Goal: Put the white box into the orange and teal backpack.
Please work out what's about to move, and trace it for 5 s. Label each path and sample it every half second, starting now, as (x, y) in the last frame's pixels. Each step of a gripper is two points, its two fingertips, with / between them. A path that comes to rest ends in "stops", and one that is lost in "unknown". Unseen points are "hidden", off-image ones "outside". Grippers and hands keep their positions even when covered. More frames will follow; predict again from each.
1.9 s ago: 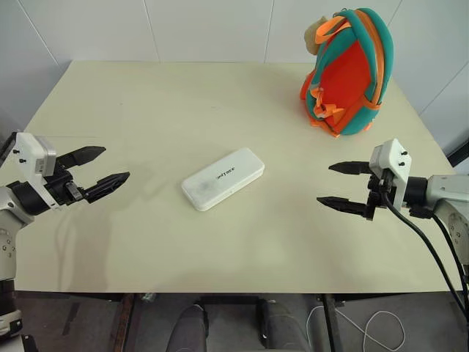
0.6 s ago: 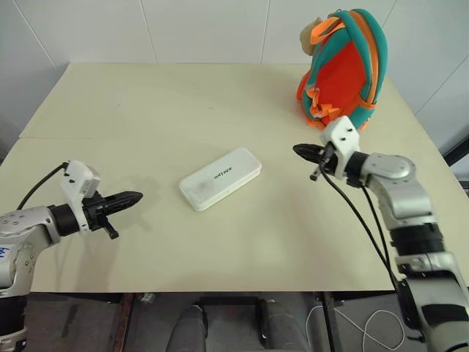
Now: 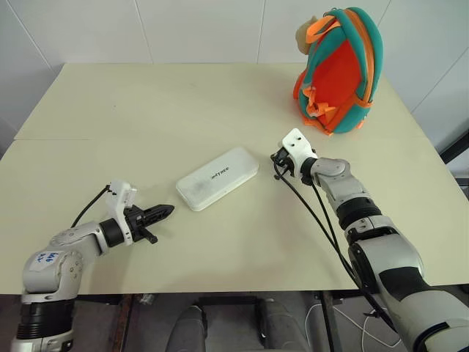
white box: (221, 179) (221, 179) (220, 174) (222, 188) (226, 208) (230, 217) (237, 219) stops
left gripper: (174, 206)/(174, 208) (180, 196)/(181, 198) (180, 185)/(181, 187) (178, 187)/(179, 190) (181, 202)/(181, 205) (183, 208)/(183, 211) (181, 211)/(182, 214) (161, 204)/(171, 216) (171, 212)/(179, 210) (182, 220)/(191, 213) (194, 220)/(202, 213)
right gripper: (272, 155)/(271, 158) (262, 158)/(261, 160) (260, 158)/(260, 161) (265, 183)/(265, 186) (273, 205)/(273, 208) (277, 217)/(277, 220) (292, 216)/(291, 218) (307, 197)/(302, 221) (308, 188)/(300, 218) (305, 188)/(296, 217) (301, 190)/(292, 218)

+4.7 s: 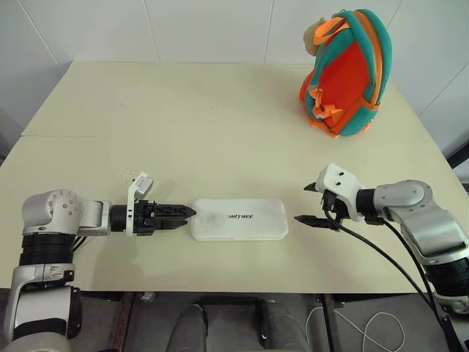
white box: (239, 219) (242, 217) (244, 213) (246, 202) (248, 191) (245, 191) (245, 190) stops
left gripper: (188, 222)/(196, 213) (198, 219)/(206, 213) (207, 215)/(214, 212) (208, 207)/(215, 203) (209, 199)/(216, 194) (207, 200)/(214, 196) (207, 199)/(215, 195) stops
right gripper: (303, 188)/(294, 217) (299, 190)/(291, 219) (302, 183)/(294, 209) (334, 139)/(315, 152) (365, 94)/(336, 95) (380, 87)/(351, 84) (377, 99)/(346, 98) (372, 99)/(351, 98) (365, 100)/(356, 100) (363, 99)/(358, 100) (367, 99)/(364, 99)

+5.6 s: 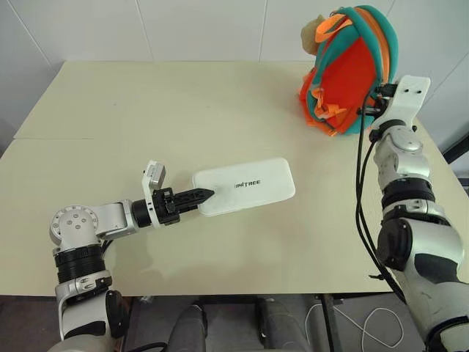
white box: (243, 187) (244, 188) (248, 190) (250, 191) (250, 190) (249, 189) (244, 182) (237, 174) (224, 167) (196, 152) (170, 137)
orange and teal backpack: (350, 73) (360, 96) (365, 130) (372, 145) (374, 146) (373, 146) (374, 146) (375, 145) (367, 144) (347, 145) (322, 149)
beige plush zipper charm: (315, 37) (336, 52) (341, 75) (332, 93) (328, 98) (328, 99) (328, 99) (331, 97) (319, 100) (284, 115) (245, 135)
left gripper: (207, 197)/(215, 192) (207, 197)/(214, 193) (210, 198)/(218, 193) (213, 198)/(220, 193) (213, 197)/(220, 192) (211, 196)/(219, 192) (206, 192)/(213, 187) (200, 186)/(207, 181) (187, 179)/(195, 174) (161, 166)/(168, 160) (138, 154)/(144, 147)
right gripper: (378, 100)/(375, 100) (378, 133)/(375, 135) (377, 184)/(375, 187) (394, 201)/(393, 204) (386, 200)/(378, 210) (353, 205)/(334, 227) (337, 173)/(308, 189) (341, 138)/(311, 142) (324, 132)/(301, 134) (293, 149)/(277, 151) (265, 169)/(255, 172)

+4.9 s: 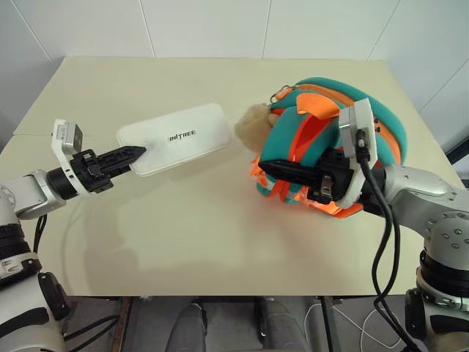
white box: (174, 139) (162, 122) (154, 118) (157, 132) (178, 140) (210, 152) hidden hidden hidden hidden hidden
orange and teal backpack: (331, 146) (307, 165) (296, 176) (296, 173) (295, 171) (295, 172) (294, 171) (293, 171) stops
beige plush zipper charm: (256, 128) (235, 164) (230, 185) (232, 182) (232, 183) (230, 188) (228, 184) (230, 183) (232, 183) (235, 179) (239, 176)
left gripper: (141, 155)/(147, 149) (124, 144)/(130, 137) (109, 137)/(115, 137) (107, 137)/(114, 147) (130, 133)/(136, 149) (170, 135)/(173, 155) (219, 146)/(220, 165) (243, 148)/(237, 175) (239, 147)/(236, 181) (230, 149)/(236, 185) (227, 153)/(240, 188)
right gripper: (268, 163)/(259, 164) (280, 197)/(271, 202) (291, 217)/(283, 223) (290, 213)/(283, 218) (288, 209)/(280, 214) (286, 209)/(278, 213) (283, 207)/(275, 211) (280, 206)/(271, 211) (277, 206)/(269, 210) stops

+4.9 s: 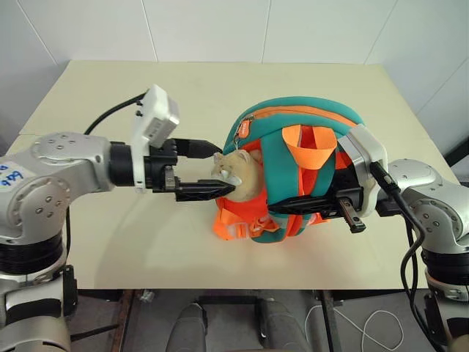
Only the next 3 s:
beige plush zipper charm: (237, 175) (222, 163) (201, 147) (187, 159) (187, 191) (191, 195) (195, 175)
left gripper: (223, 151)/(236, 188) (207, 143)/(220, 168) (182, 130)/(194, 143) (172, 144)/(181, 155) (178, 177)/(185, 187) (182, 181)/(188, 191) (136, 144)/(147, 172)
right gripper: (276, 203)/(267, 208) (274, 198)/(268, 203) (273, 191)/(271, 198) (273, 196)/(270, 204) (273, 195)/(270, 203) (271, 194)/(269, 202) (308, 170)/(305, 210)

